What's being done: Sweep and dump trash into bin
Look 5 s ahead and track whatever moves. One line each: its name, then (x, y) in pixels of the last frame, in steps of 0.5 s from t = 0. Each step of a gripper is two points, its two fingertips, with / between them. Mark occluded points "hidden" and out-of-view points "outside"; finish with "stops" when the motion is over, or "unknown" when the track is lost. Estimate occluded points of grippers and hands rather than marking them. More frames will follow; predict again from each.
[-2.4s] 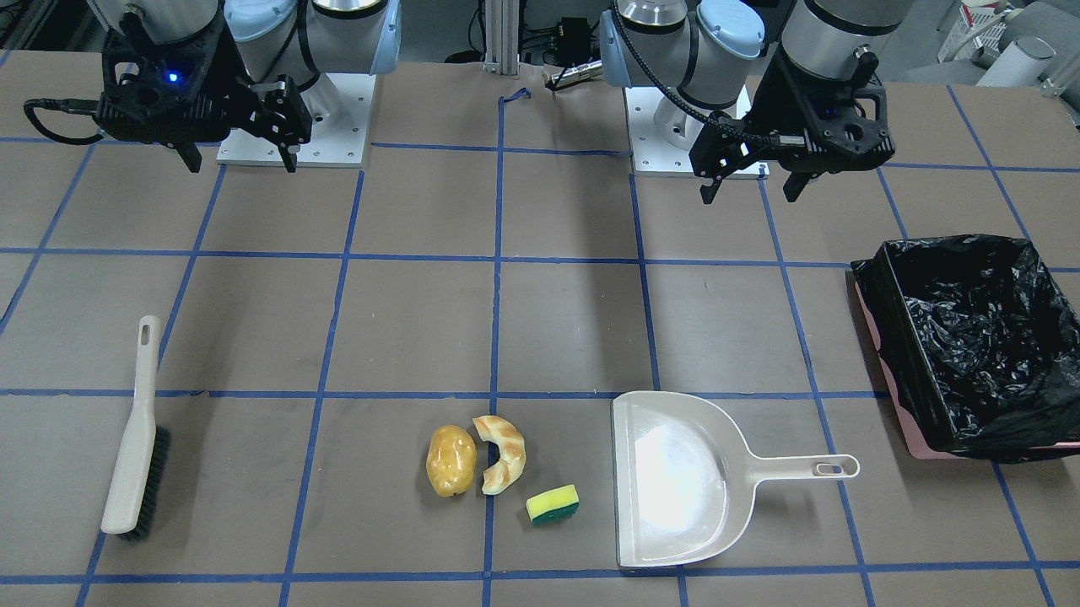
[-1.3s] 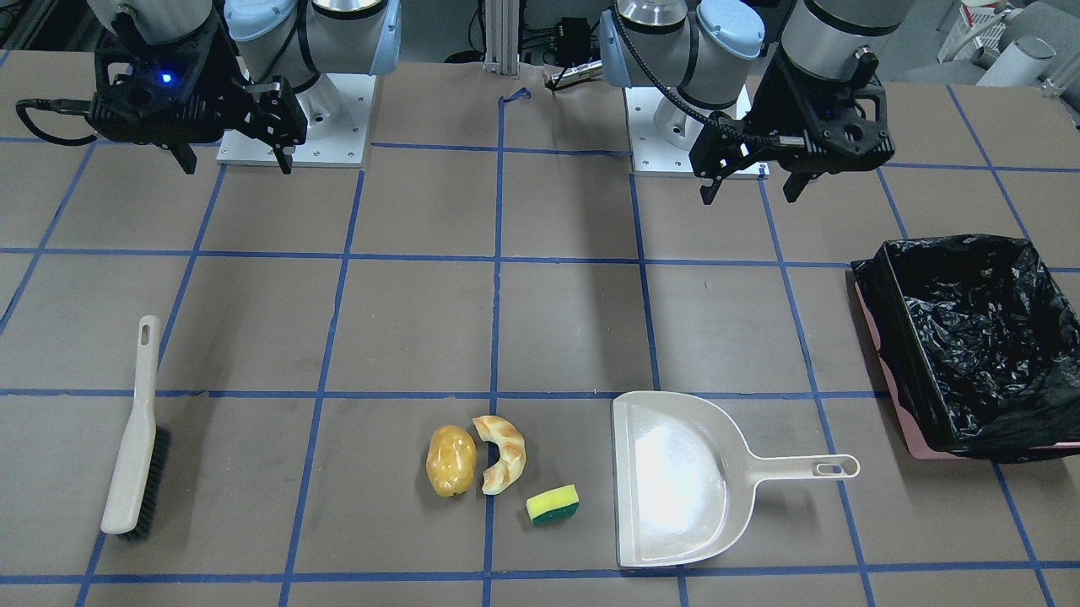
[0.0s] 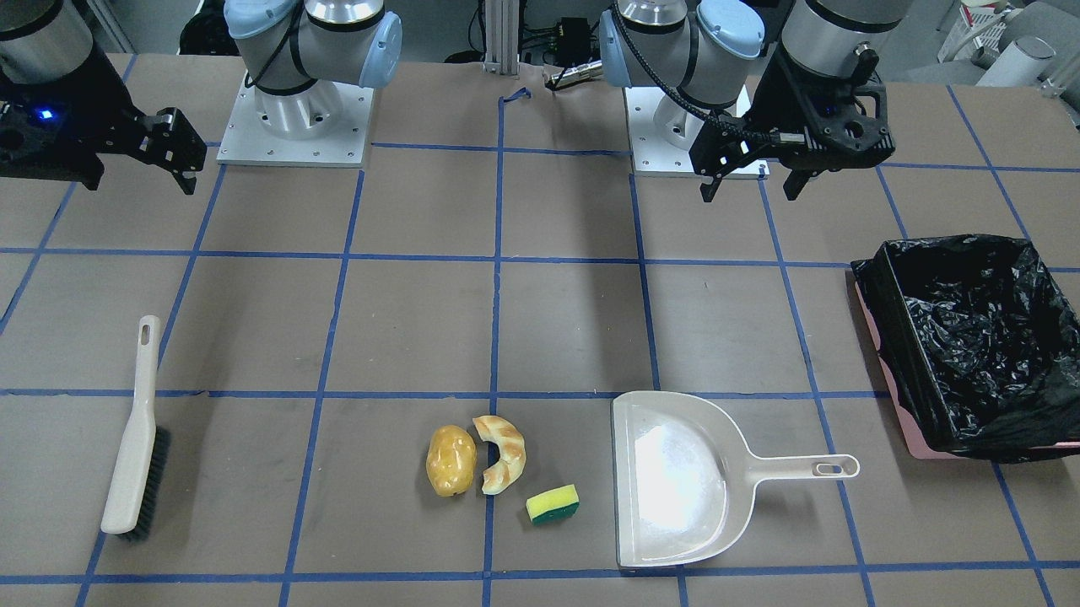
robot's left gripper: (782, 197)/(707, 198) (782, 197)/(707, 198) (782, 196)/(707, 197) (782, 197)/(707, 197) (782, 197)/(707, 197) (782, 197)/(707, 197) (782, 197)/(707, 197) (782, 197)/(707, 197) (786, 208)/(710, 206) (839, 280)/(762, 260) (879, 387)/(818, 332)
robot's right gripper: (191, 190)/(102, 186) (169, 227)/(85, 230) (157, 277)/(80, 283) (159, 310)/(88, 315) (164, 326)/(95, 329) (175, 335)/(109, 336) (180, 336)/(117, 338) (176, 339)/(126, 341) (175, 339)/(131, 341) (167, 339)/(146, 340) (166, 344)/(146, 345)

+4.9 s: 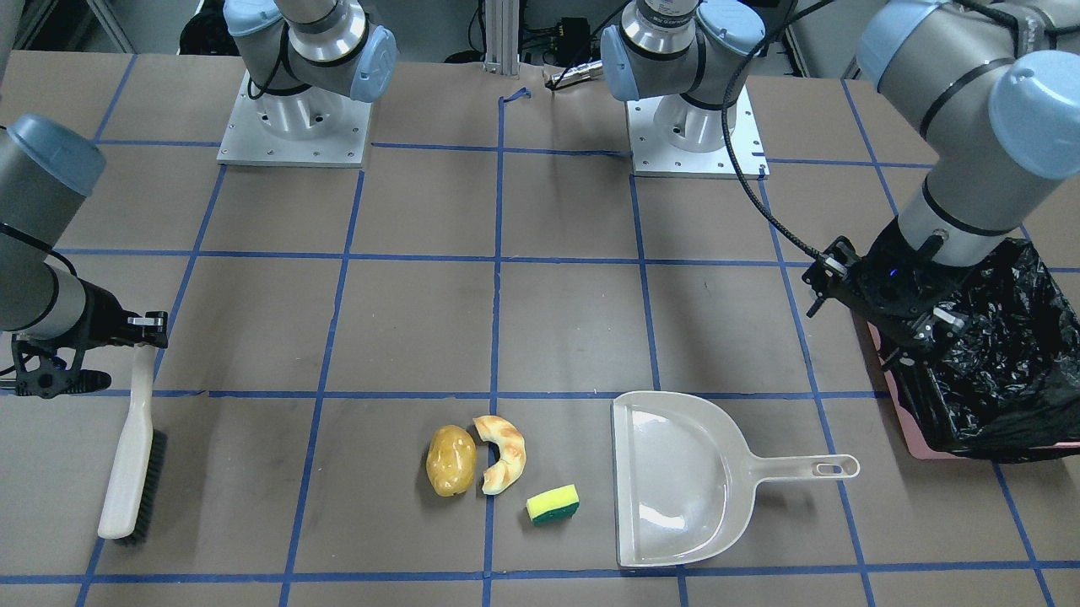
white hand brush: (132, 450) (162, 464) (207, 471) (282, 463) (336, 449) (379, 432) (393, 427) (407, 422) (416, 423) (440, 430) (466, 437)
golden potato: (451, 460) (451, 460) (451, 460) (451, 460) (451, 460) (451, 460) (451, 460) (451, 460) (452, 460) (474, 468) (498, 478)
curved croissant: (501, 454) (501, 454) (501, 454) (501, 454) (501, 454) (501, 454) (501, 454) (501, 454) (501, 454) (515, 453) (530, 452)
robot's left gripper: (877, 363)/(809, 315) (864, 449)/(828, 384) (832, 483)/(811, 418) (822, 495)/(804, 430) (820, 496)/(803, 434) (812, 481)/(805, 455) stops
robot's right gripper: (166, 341)/(147, 342) (179, 351)/(159, 353) (230, 357)/(210, 359) (314, 352)/(295, 351) (387, 329)/(369, 327) (414, 318)/(397, 316) (429, 314)/(412, 312) (445, 310)/(427, 308) (455, 311)/(438, 309) (475, 320)/(458, 317) (508, 331)/(491, 327)

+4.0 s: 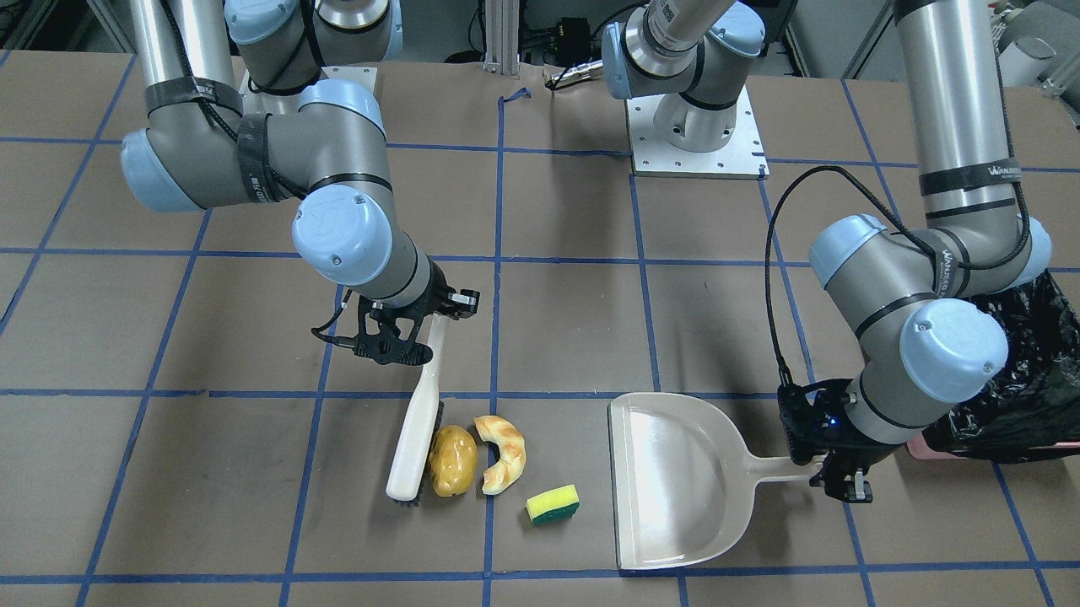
white hand brush: (417, 423) (443, 430) (469, 438) (496, 443) (527, 443) (558, 442) (590, 436) (625, 423) (660, 399) (662, 382) (660, 366)
golden potato: (452, 460) (476, 469) (501, 478) (526, 487) (553, 493) (581, 499) (610, 503) (635, 506) (647, 506) stops
curved croissant: (501, 454) (516, 453) (531, 452) (549, 452) (578, 454) (607, 456) (636, 456) (660, 456) (672, 460) (676, 456) (679, 450)
yellow-green sponge: (552, 504) (556, 505) (560, 507) (568, 510) (588, 520) (608, 531) (628, 544) (642, 553) stops
robot's right gripper: (457, 312)/(440, 309) (477, 321)/(460, 318) (511, 331)/(494, 328) (537, 337)/(520, 333) (570, 339)/(553, 334) (599, 335)/(583, 330) (639, 338)/(622, 333) (669, 323)/(651, 318) (705, 302)/(688, 298) (733, 279)/(716, 275) (727, 264)/(710, 258)

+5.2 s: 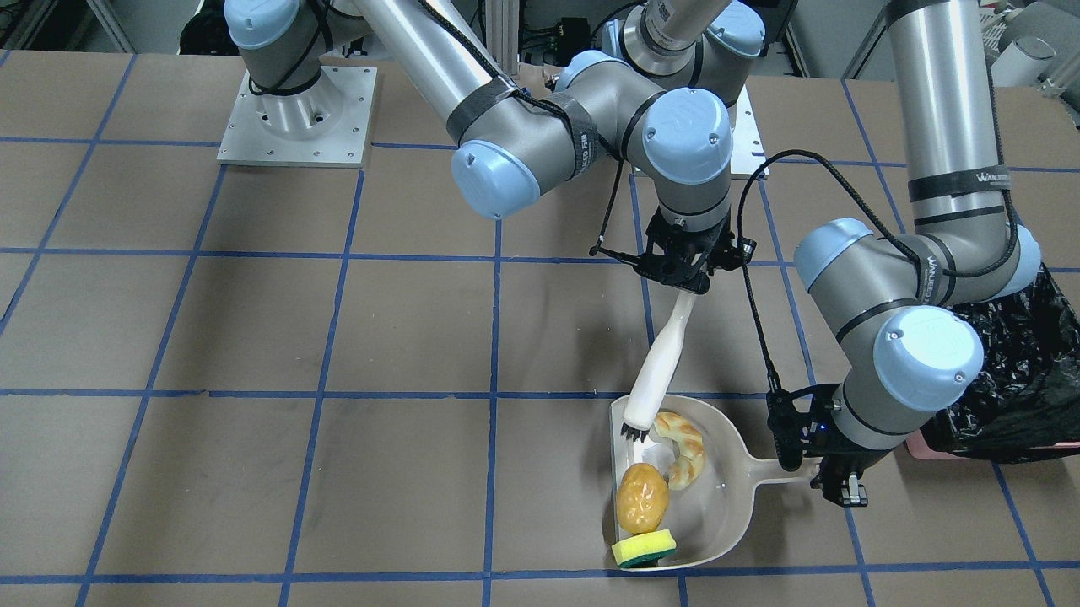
white hand brush: (660, 361) (570, 382) (480, 403) (390, 423) (286, 443) (190, 453) (139, 453) (140, 452) (136, 455) (132, 459) (127, 464)
white dustpan: (695, 479) (695, 479) (695, 479) (695, 479) (699, 480) (703, 481) (700, 486) (689, 496) (717, 482) (772, 450) (878, 380)
golden potato: (641, 497) (641, 497) (641, 497) (641, 497) (645, 500) (650, 501) (649, 504) (639, 510) (686, 482) (754, 440) (862, 370)
curved croissant: (680, 449) (680, 449) (680, 449) (680, 449) (683, 449) (688, 448) (684, 450) (669, 457) (702, 442) (760, 410) (867, 345)
yellow-green sponge: (643, 550) (643, 550) (643, 550) (643, 550) (647, 551) (654, 552) (655, 559) (649, 571) (696, 541) (765, 494) (874, 416)
robot's left gripper: (812, 486)/(806, 462) (812, 486)/(807, 462) (812, 486)/(807, 462) (812, 486)/(806, 462) (813, 486)/(807, 462) (827, 482)/(820, 458) (823, 482)/(817, 458) (816, 492)/(807, 467) (840, 482)/(826, 457) (896, 437)/(880, 413) (1005, 369)/(989, 347)
robot's right gripper: (710, 267)/(692, 262) (647, 267)/(629, 263) (555, 269)/(536, 264) (435, 287)/(414, 284) (328, 308)/(306, 306) (226, 321)/(204, 320) (187, 328)/(166, 327) (187, 331)/(167, 331) (180, 335)/(160, 334) (179, 342)/(160, 341) (170, 351)/(151, 350)

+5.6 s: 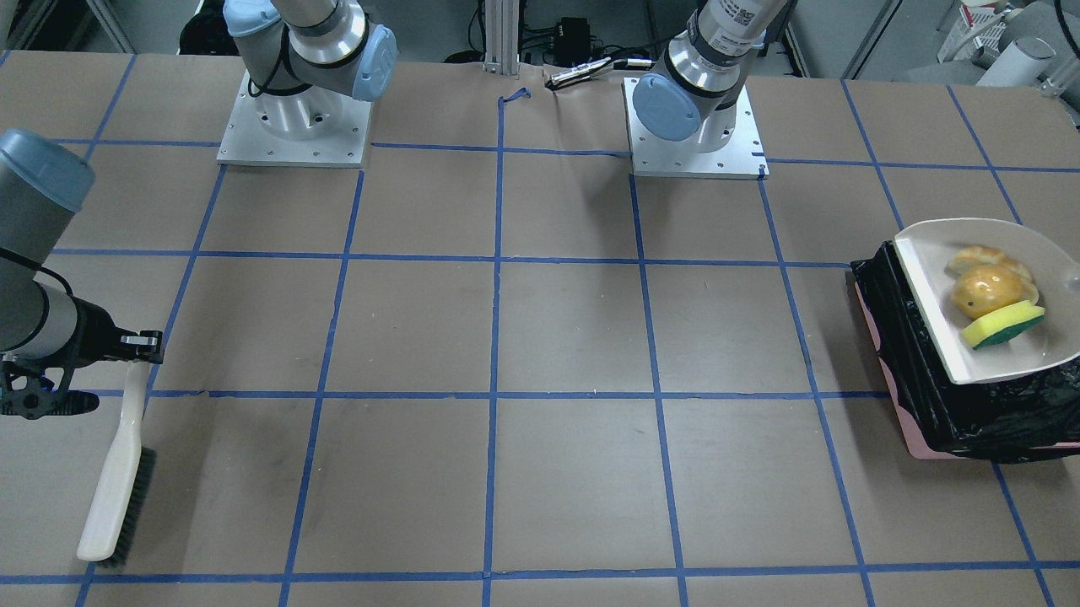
white dustpan: (1002, 298) (1039, 289) (1064, 284) (1068, 284) (1052, 298) (1004, 335) (951, 372) (875, 413) (799, 455) (727, 494) (720, 490)
golden potato: (989, 288) (1016, 287) (1015, 293) (954, 314) (916, 327) hidden hidden hidden hidden hidden hidden
curved croissant: (992, 270) (1032, 259) (1037, 262) (972, 296) (931, 317) hidden hidden hidden hidden hidden hidden
yellow-green sponge: (1002, 324) (1035, 320) (1038, 325) (983, 348) (948, 363) hidden hidden hidden hidden hidden hidden
robot's left gripper: outside outside outside outside outside outside outside (977, 449)/(966, 424) (901, 487)/(894, 462) (851, 504)/(845, 479) (829, 500)/(825, 475)
robot's right gripper: (161, 356)/(142, 356) (163, 358)/(144, 358) (163, 359)/(144, 359) (164, 359)/(142, 359) (170, 360)/(132, 359) (166, 351)/(98, 350) (151, 300)/(74, 300) (213, 246)/(127, 250) (278, 236)/(193, 233) (283, 228)/(197, 225) (288, 212)/(203, 209)

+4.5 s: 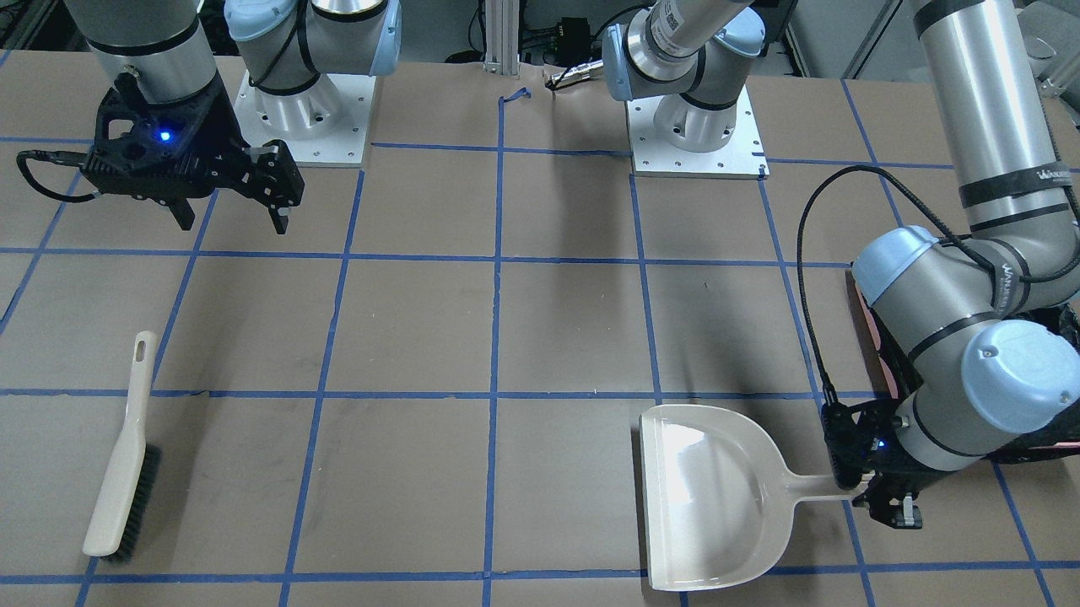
white dustpan: (727, 494) (721, 490) (714, 486) stops
robot's left gripper: (854, 504)/(848, 479) (830, 500)/(825, 476) (827, 494)/(823, 470) (830, 495)/(824, 463) (840, 485)/(829, 441) (853, 422)/(822, 381) (838, 335)/(778, 309) (805, 256)/(723, 250) (791, 236)/(712, 237) (789, 224)/(711, 225) (794, 210)/(715, 212)
robot's right gripper: (283, 230)/(197, 226) (288, 212)/(202, 209) (299, 211)/(214, 209) stops

